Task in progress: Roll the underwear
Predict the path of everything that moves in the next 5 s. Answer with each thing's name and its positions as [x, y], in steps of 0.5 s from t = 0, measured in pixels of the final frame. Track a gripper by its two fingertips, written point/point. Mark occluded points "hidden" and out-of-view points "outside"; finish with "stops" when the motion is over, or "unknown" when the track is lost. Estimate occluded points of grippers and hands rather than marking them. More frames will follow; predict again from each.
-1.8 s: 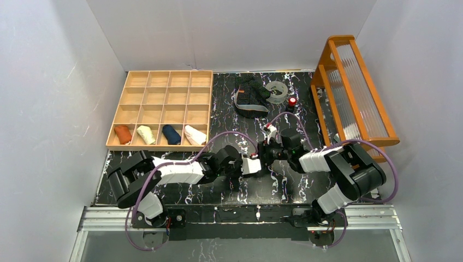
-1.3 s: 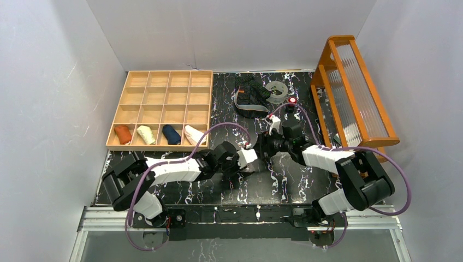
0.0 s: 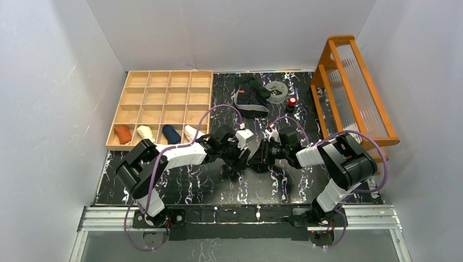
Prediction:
grey rolled underwear: [250, 155] [250, 153] [240, 155] [216, 129] [192, 108] [193, 113] [198, 114] stops
robot's left gripper: [239, 160]/[246, 168] [242, 160]/[245, 164] [236, 157]/[239, 160] [210, 126]/[215, 128] [188, 111]/[193, 110] [190, 110]/[195, 108] [193, 116]/[198, 113] [194, 116]/[198, 113] [188, 121]/[200, 112] [192, 118]/[206, 106] [194, 112]/[205, 102]
robot's right gripper: [248, 162]/[249, 162] [247, 161]/[249, 161] [249, 151]/[256, 153] [252, 141]/[260, 143] stops

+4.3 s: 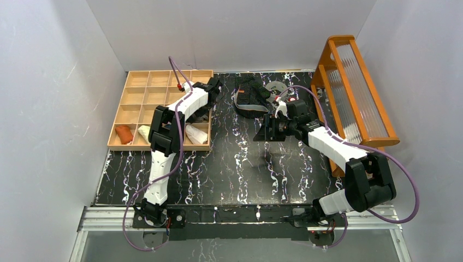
black pinstriped underwear: [251, 98] [251, 98] [251, 98] [251, 98] [251, 98] [251, 98] [251, 98] [251, 98] [247, 116] [244, 130] [245, 130]
robot's left gripper: [188, 121]/[201, 110] [193, 115]/[207, 103] [196, 112]/[205, 105] [195, 111]/[199, 108] [190, 107]/[207, 95] [198, 101]/[216, 89] [203, 97]/[217, 80] [206, 88]/[220, 71] [208, 87]/[221, 69] [209, 85]/[222, 67] [204, 93]/[218, 78]
robot's right gripper: [254, 139]/[264, 139] [253, 140]/[263, 140] [252, 142]/[262, 143] [252, 142]/[262, 143] [251, 127]/[263, 129] [256, 116]/[269, 121] [254, 109]/[269, 114] [246, 105]/[260, 107] [248, 122]/[256, 122] [240, 144]/[248, 143] [243, 127]/[254, 126]

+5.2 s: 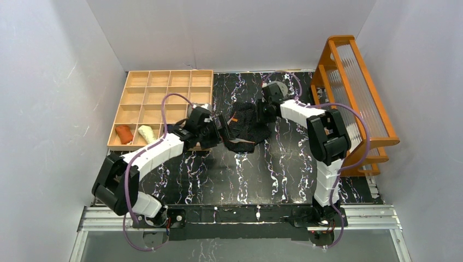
black pinstriped underwear: [246, 130] [249, 149] [251, 149] [254, 148] [256, 144] [259, 131] [257, 151] [250, 171] [249, 172] [247, 171] [250, 162]
robot's left gripper: [217, 144]/[235, 137] [222, 158]/[239, 154] [228, 158]/[236, 157] [230, 158]/[231, 158] [228, 150]/[229, 150] [224, 144]/[225, 144] [223, 155]/[224, 155] [220, 168]/[223, 168] [210, 164]/[228, 167] [212, 171]/[225, 174] [211, 168]/[227, 172]
robot's right gripper: [256, 122]/[263, 122] [253, 159]/[259, 160] [269, 128]/[282, 132] [268, 127]/[276, 129] [271, 122]/[271, 122] [285, 106]/[285, 106] [285, 131]/[287, 131] [271, 142]/[281, 144] [254, 156]/[264, 156] [258, 149]/[258, 149] [269, 129]/[269, 129]

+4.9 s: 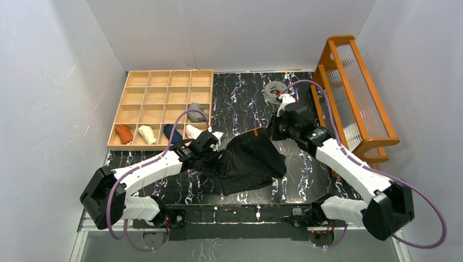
black pinstriped underwear: [250, 163] [253, 157] [268, 150] [268, 151] [258, 157] [250, 162] [247, 164] [250, 161] [252, 159] stops
robot's left gripper: [211, 171]/[226, 175] [210, 160]/[229, 164] [219, 160]/[236, 163] [246, 148]/[258, 151] [234, 160]/[244, 162] [217, 163]/[233, 166] [216, 162]/[232, 164] [212, 174]/[227, 176] [207, 166]/[222, 165] [218, 165]/[230, 164] [216, 172]/[224, 171]
robot's right gripper: [265, 132]/[265, 132] [277, 130]/[277, 130] [286, 115]/[293, 116] [281, 139]/[287, 140] [273, 156]/[280, 158] [266, 143]/[275, 145] [269, 140]/[271, 141] [271, 132]/[276, 132] [240, 124]/[242, 124] [221, 138]/[221, 139] [223, 132]/[223, 132]

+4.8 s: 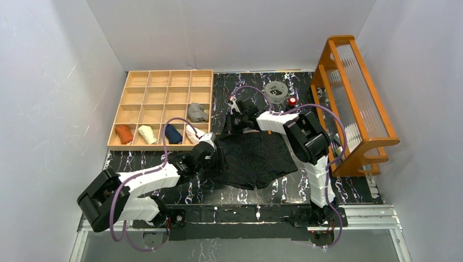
robot's left gripper: [219, 168]/[229, 167] [215, 174]/[223, 171] [205, 163]/[224, 159] [194, 166]/[210, 163] [200, 169]/[209, 166] [205, 168]/[209, 167] [208, 168]/[209, 167] [209, 168]/[210, 167] [207, 170]/[208, 169] [207, 167]/[208, 167] [212, 156]/[213, 155]
robot's right gripper: [220, 137]/[221, 137] [224, 130]/[224, 130] [220, 123]/[234, 125] [236, 112]/[245, 118] [229, 122]/[236, 124] [224, 125]/[232, 125] [217, 128]/[225, 128] [218, 128]/[223, 128] [220, 129]/[222, 128] [219, 128]/[219, 128] [226, 114]/[226, 114]

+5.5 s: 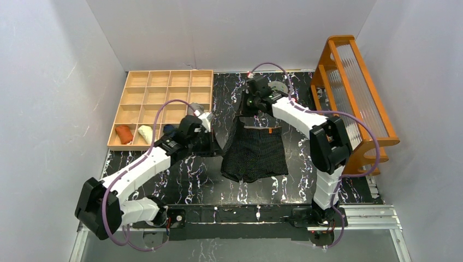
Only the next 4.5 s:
black pinstriped underwear: [254, 151] [260, 152] [263, 153] [265, 153] [266, 153] [265, 153] [264, 154] [263, 154] [259, 154] [254, 153]
robot's left gripper: [224, 154]/[225, 154] [261, 160]/[262, 160] [274, 165]/[275, 165] [280, 165]/[281, 165] [283, 170]/[288, 169] [267, 158]/[276, 159] [252, 167]/[259, 168] [248, 171]/[253, 172] [243, 171]/[250, 173] [238, 171]/[247, 174]
robot's right gripper: [237, 115]/[237, 115] [263, 117]/[263, 117] [276, 124]/[276, 124] [280, 126]/[280, 126] [283, 129]/[287, 129] [278, 125]/[281, 126] [283, 135]/[283, 135] [278, 129]/[280, 130] [265, 126]/[267, 126] [247, 132]/[247, 132]

